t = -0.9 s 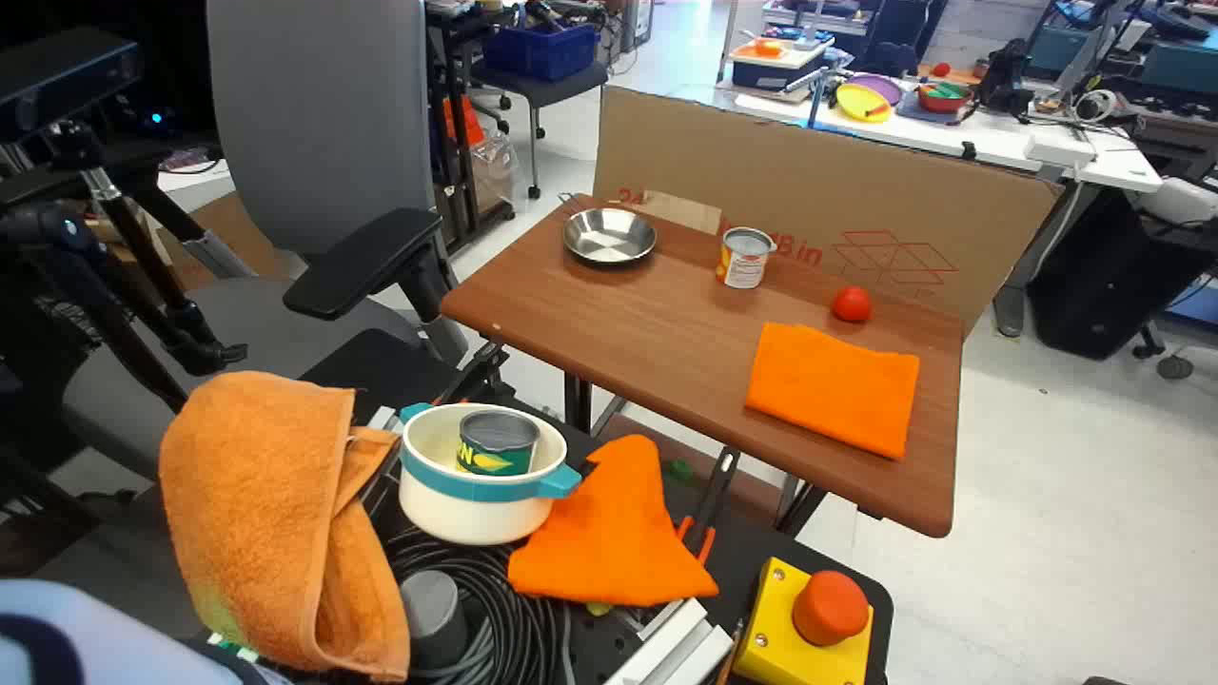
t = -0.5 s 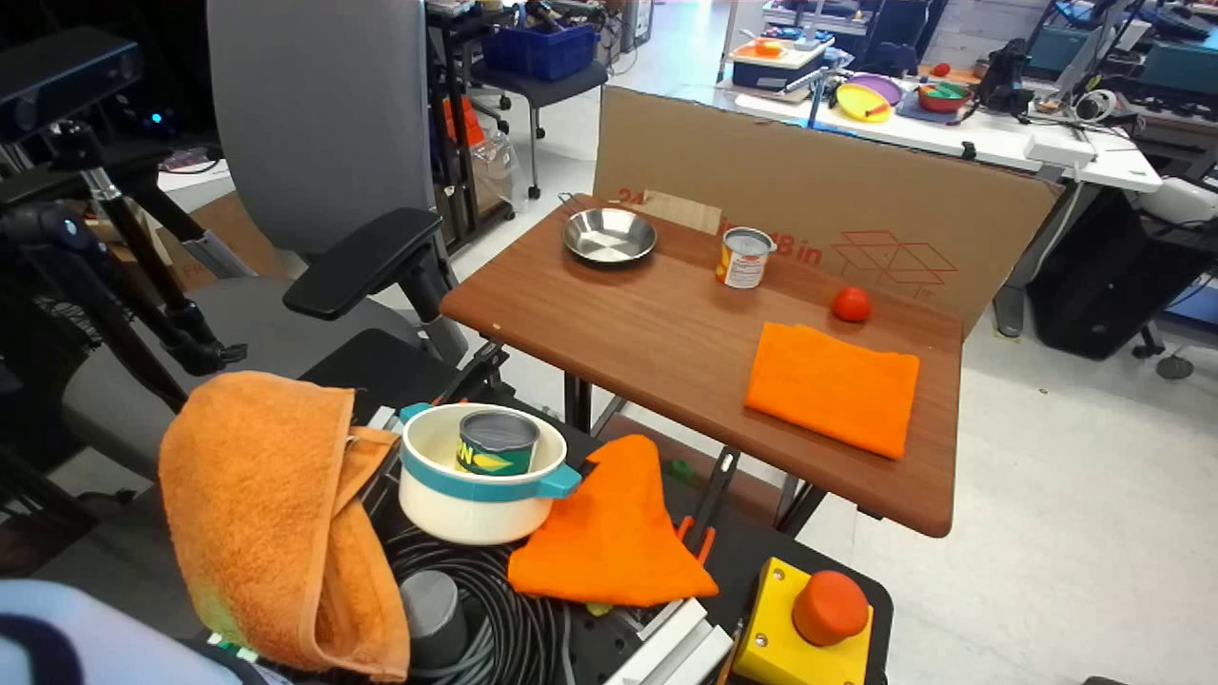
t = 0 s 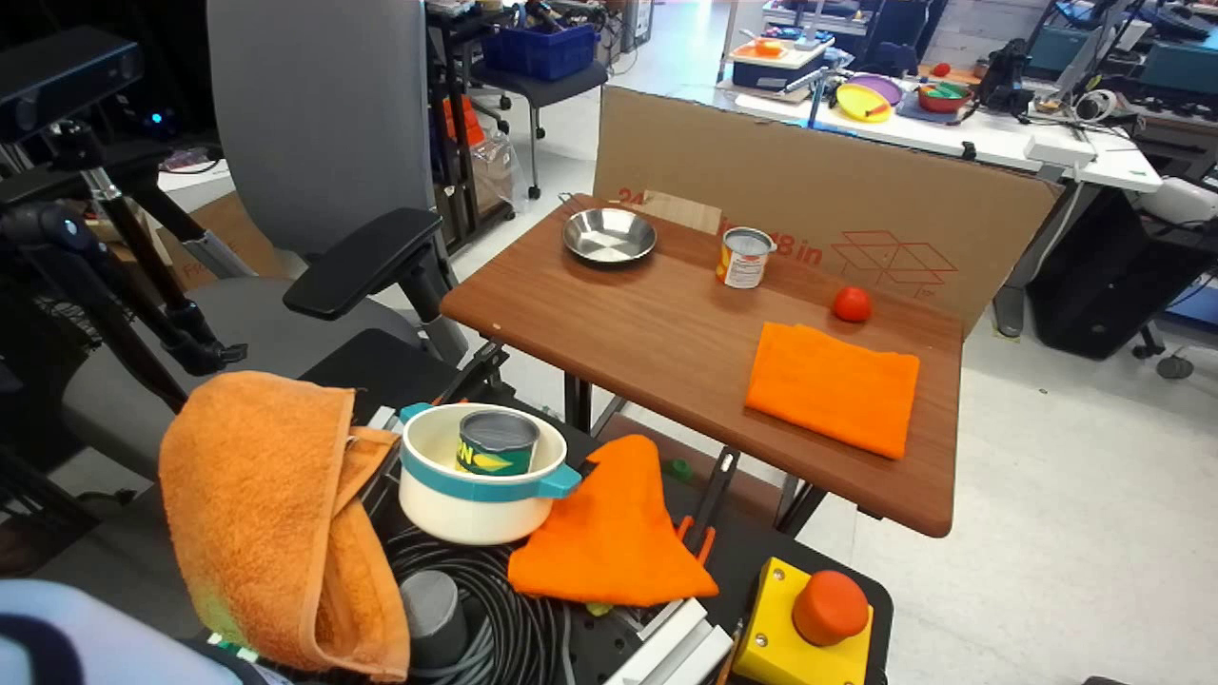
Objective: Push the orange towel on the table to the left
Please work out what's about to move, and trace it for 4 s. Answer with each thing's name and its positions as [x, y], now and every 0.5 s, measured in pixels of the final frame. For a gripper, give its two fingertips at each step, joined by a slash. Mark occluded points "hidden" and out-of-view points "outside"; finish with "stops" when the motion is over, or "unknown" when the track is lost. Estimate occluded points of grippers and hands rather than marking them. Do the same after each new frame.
folded orange towel: [834, 388] [834, 388] [834, 388] [834, 388] [834, 388] [831, 388] [810, 386] [732, 379] [689, 376]
gripper: outside outside [1082, 101]/[926, 82] [1083, 252]/[953, 233] [1040, 344]/[927, 326] [984, 394]/[882, 378] [915, 433]/[825, 418] [834, 417]/[749, 407] [790, 384]/[706, 374]

